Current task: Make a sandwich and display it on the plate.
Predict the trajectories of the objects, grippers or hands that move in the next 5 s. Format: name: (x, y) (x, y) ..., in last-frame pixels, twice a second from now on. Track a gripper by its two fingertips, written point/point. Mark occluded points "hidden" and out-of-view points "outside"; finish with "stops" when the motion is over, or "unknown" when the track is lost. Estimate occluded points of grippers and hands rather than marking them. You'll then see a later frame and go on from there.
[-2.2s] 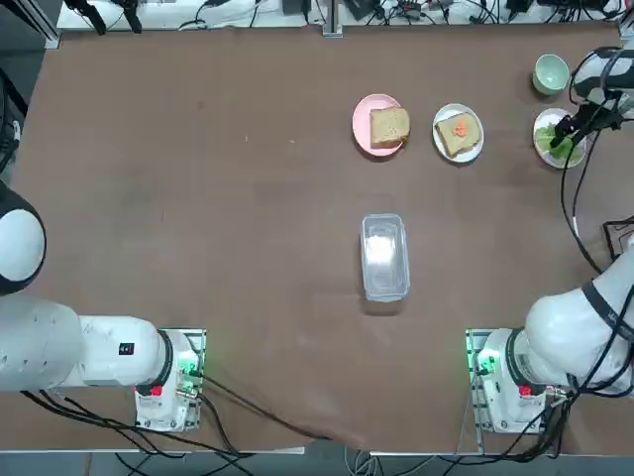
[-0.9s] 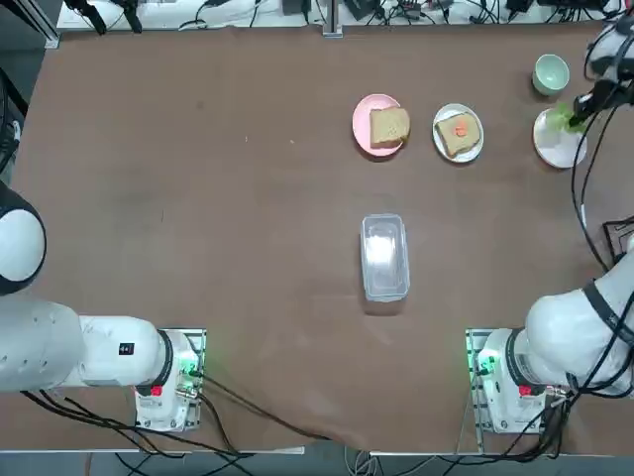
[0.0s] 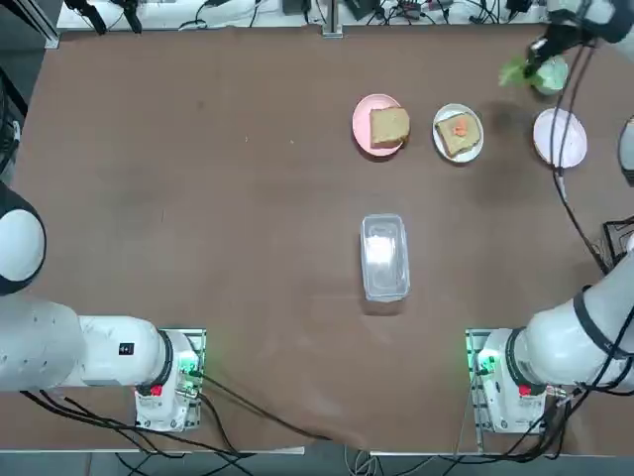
green lettuce leaf: (521, 73) (487, 92) (461, 109) (461, 122) (461, 127) stops
right gripper: (526, 75)/(529, 76) (493, 94)/(496, 95) (468, 111)/(471, 112) (468, 121)/(471, 121) (467, 121)/(477, 119) (464, 116)/(484, 113) (456, 101)/(481, 102) (441, 83)/(464, 91) (419, 84)/(438, 98) (408, 94)/(426, 111) (405, 103)/(422, 118)

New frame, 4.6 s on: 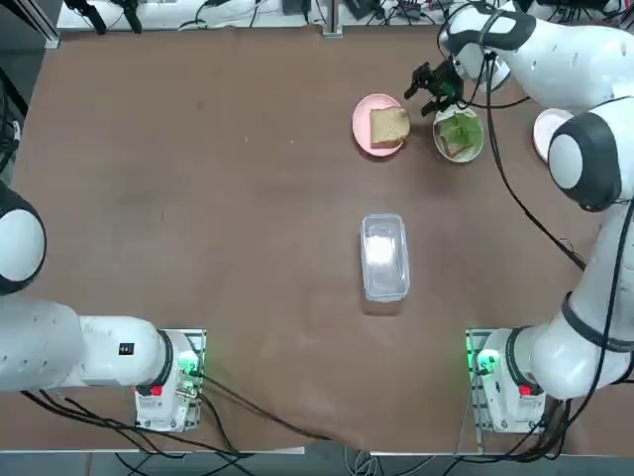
plain bread slice: (389, 127) (389, 127) (389, 127) (389, 127) (389, 127) (389, 127) (390, 124) (395, 114) (407, 105) (438, 104) (466, 106)
right gripper: (406, 97)/(424, 114) (405, 104)/(421, 120) (403, 112)/(418, 126) (402, 118)/(414, 130) (403, 121)/(411, 128) (404, 121)/(409, 125) (406, 117)/(410, 121) (410, 105)/(414, 109) (423, 94)/(426, 97) (454, 88)/(458, 91) (483, 90)/(486, 93)

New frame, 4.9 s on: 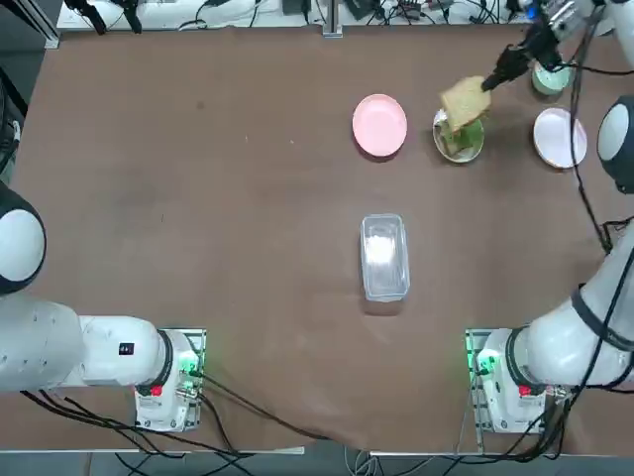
plain bread slice: (466, 102) (468, 118) (468, 121) (467, 121) (466, 124) (465, 127) stops
right gripper: (482, 86)/(485, 89) (483, 101)/(486, 104) (483, 103)/(486, 107) (483, 103)/(487, 107) (483, 104)/(487, 110) (483, 106)/(488, 113) (487, 101)/(493, 109) (502, 78)/(513, 83) (517, 55)/(532, 58) (525, 44)/(542, 46) outside

